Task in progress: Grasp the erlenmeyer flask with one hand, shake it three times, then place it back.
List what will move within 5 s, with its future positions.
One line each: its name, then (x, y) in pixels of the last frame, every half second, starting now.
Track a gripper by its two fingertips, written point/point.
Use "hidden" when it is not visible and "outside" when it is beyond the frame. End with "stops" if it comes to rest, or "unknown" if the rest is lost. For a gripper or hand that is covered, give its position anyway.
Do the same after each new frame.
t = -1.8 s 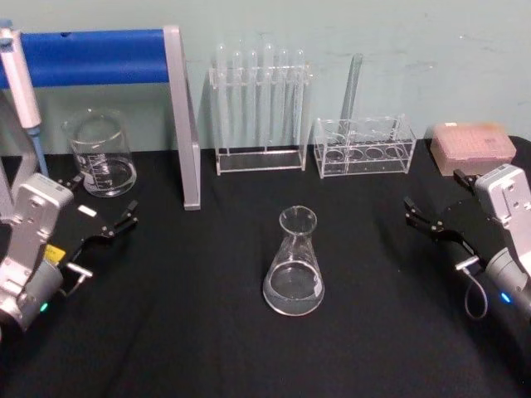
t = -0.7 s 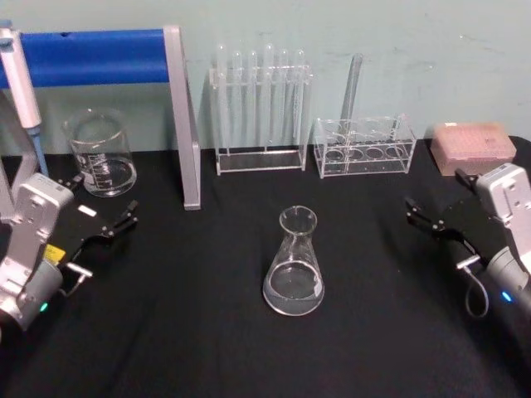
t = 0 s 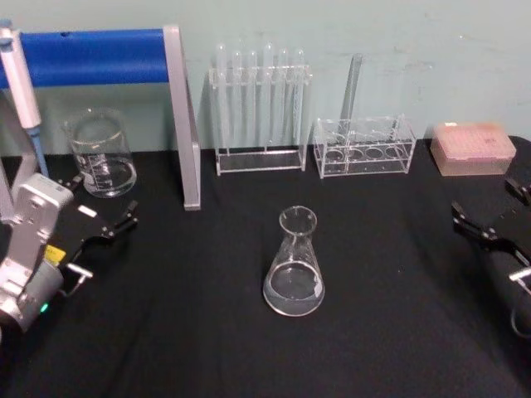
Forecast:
robot's right gripper: (460, 208)/(512, 186) (476, 232)/(529, 206) (434, 252)/(479, 218) (384, 274)/(418, 233) (348, 276)/(377, 234) (317, 264)/(345, 224) (296, 256)/(325, 217) (285, 255)/(313, 216) stops

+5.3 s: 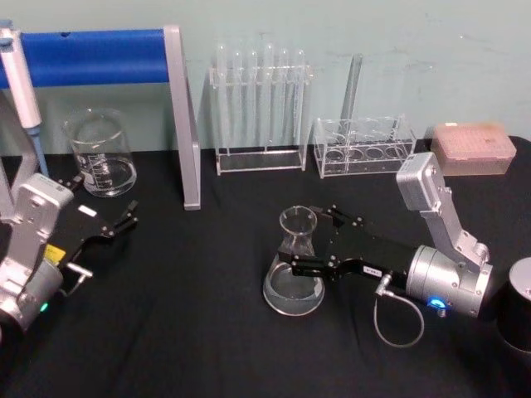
glass erlenmeyer flask: (294, 264) (294, 264) (295, 263) (297, 243) (299, 211) (354, 172) (373, 170) (298, 196) (268, 211) (324, 195) (380, 178)
robot's right gripper: (285, 252)/(314, 214) (289, 245)/(308, 220) (292, 241)/(305, 223) (290, 237)/(304, 220) (301, 183)/(318, 170) (358, 145)/(379, 135) (380, 140)/(402, 132) (294, 167)/(313, 152) (240, 195)/(257, 177) (326, 154)/(347, 142) (415, 143)/(439, 135)

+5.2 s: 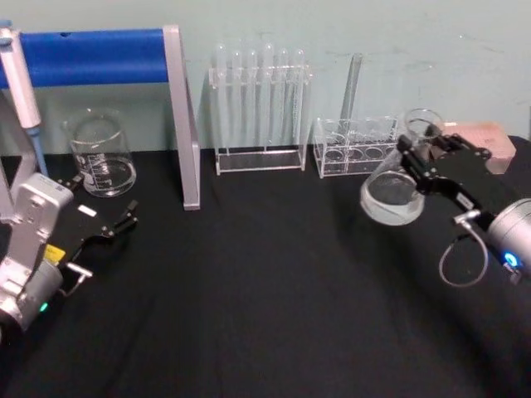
glass erlenmeyer flask: (402, 172) (362, 181) (321, 190) (312, 192) (352, 185) (359, 184) (280, 198) (288, 192) (389, 178) (403, 177) (338, 192)
robot's right gripper: (408, 144)/(431, 135) (304, 169)/(324, 155) (256, 184)/(273, 167) (343, 156)/(365, 144) (434, 148)/(459, 141) (367, 153)/(389, 142) (256, 182)/(274, 165) (288, 159)/(307, 145) (406, 142)/(429, 134) (425, 147)/(449, 140) (331, 167)/(351, 154)

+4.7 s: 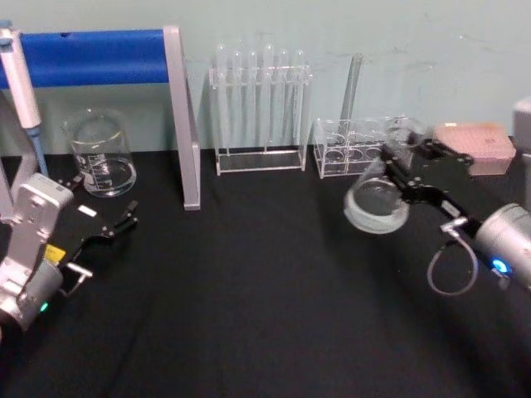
glass erlenmeyer flask: (386, 180) (305, 200) (298, 198) (295, 217) (292, 235) (289, 246) (288, 252) (286, 258) (286, 261) stops
robot's right gripper: (390, 152)/(413, 142) (307, 173)/(326, 159) (299, 171)/(318, 157) (295, 184)/(312, 169) (291, 213)/(307, 197) (286, 228)/(300, 211) (284, 235)/(298, 218) (282, 236)/(297, 219) (282, 240)/(296, 222) stops

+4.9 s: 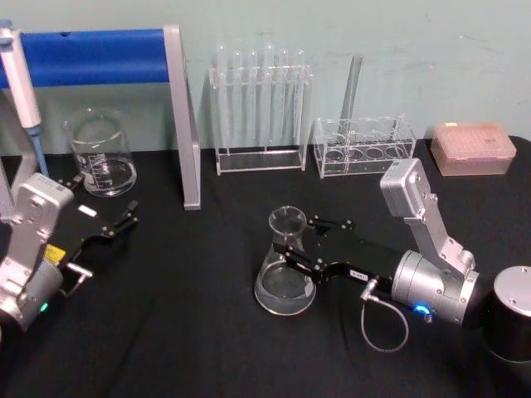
robot's right gripper: (281, 242)/(295, 224) (282, 242)/(296, 224) (276, 249)/(301, 217) (273, 253)/(305, 214) (274, 255)/(305, 216) (293, 270)/(324, 230) (348, 255)/(384, 220) (390, 175)/(438, 154) (384, 191)/(431, 174) (378, 208)/(424, 191) (379, 207)/(424, 190)

